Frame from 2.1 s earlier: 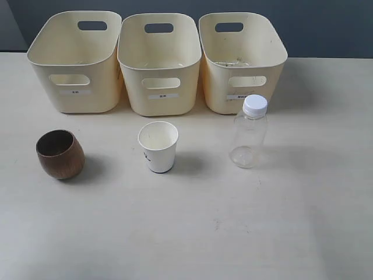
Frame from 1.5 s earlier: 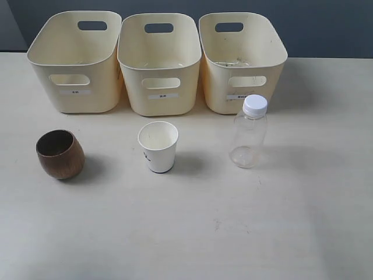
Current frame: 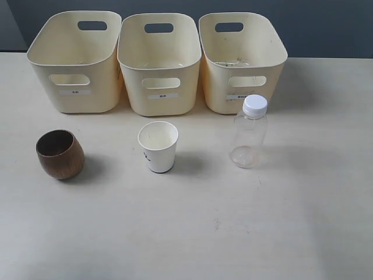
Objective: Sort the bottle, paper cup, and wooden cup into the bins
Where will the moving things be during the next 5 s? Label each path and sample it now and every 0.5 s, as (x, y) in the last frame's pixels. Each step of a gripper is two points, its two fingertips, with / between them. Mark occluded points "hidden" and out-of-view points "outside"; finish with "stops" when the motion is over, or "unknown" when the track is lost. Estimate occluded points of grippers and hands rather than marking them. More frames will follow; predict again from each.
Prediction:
black robot gripper: outside outside outside outside outside outside (260, 87)/(254, 77) (256, 98)/(240, 94) (255, 107)/(235, 108) (254, 111)/(236, 112) (252, 111)/(234, 113)

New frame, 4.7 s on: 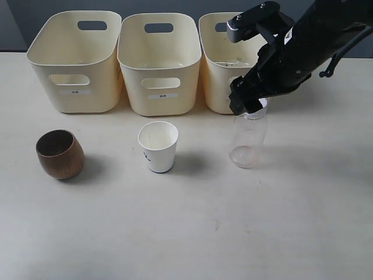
clear plastic bottle with white cap: (249, 132) (249, 132) (249, 132) (249, 133) (254, 86) (259, 18) (253, 26) (246, 45) (238, 64) stops
black robot gripper: (252, 111)/(235, 113) (251, 111)/(234, 113) (256, 112)/(238, 114) (259, 113)/(242, 116) (261, 113)/(244, 117) outside (265, 12)/(249, 10) (251, 30)/(237, 24) (237, 47)/(224, 38) stops

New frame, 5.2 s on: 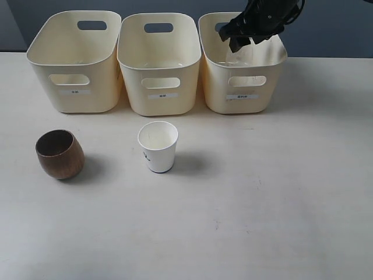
white paper cup: (159, 146) (159, 146) (159, 146) (159, 146) (158, 146) (163, 139) (165, 135) (158, 73) (161, 34) (167, 41) (164, 59)
black robot gripper: (235, 51)/(223, 39) (226, 41)/(216, 29) (183, 58)/(178, 49) (150, 108)/(137, 94) (142, 141)/(127, 128) (143, 154)/(127, 146) (154, 142)/(134, 147) (149, 78)/(130, 87) (151, 49)/(133, 57) (160, 55)/(145, 64) (159, 67)/(147, 76)

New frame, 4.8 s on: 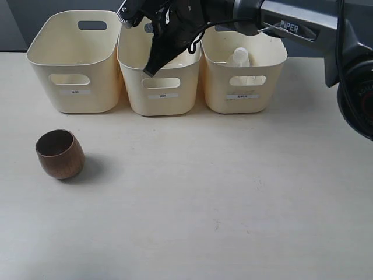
white paper cup: (164, 57) (163, 63) (161, 69) (161, 73) stops
black robot gripper: (160, 65)/(147, 74) (158, 70)/(147, 78) (156, 74)/(147, 82) (132, 86)/(123, 89) (97, 111)/(86, 103) (78, 156)/(61, 137) (68, 146)/(53, 134) (59, 137)/(45, 131) (56, 74)/(45, 71) (55, 36)/(45, 30) (68, 59)/(59, 53)

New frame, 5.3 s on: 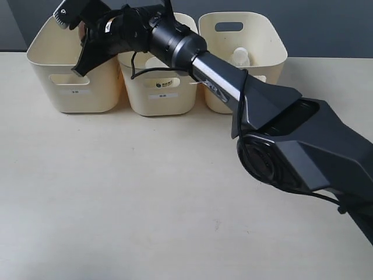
brown wooden cup: (93, 36) (93, 40) (91, 46) (86, 64) (98, 50) stops

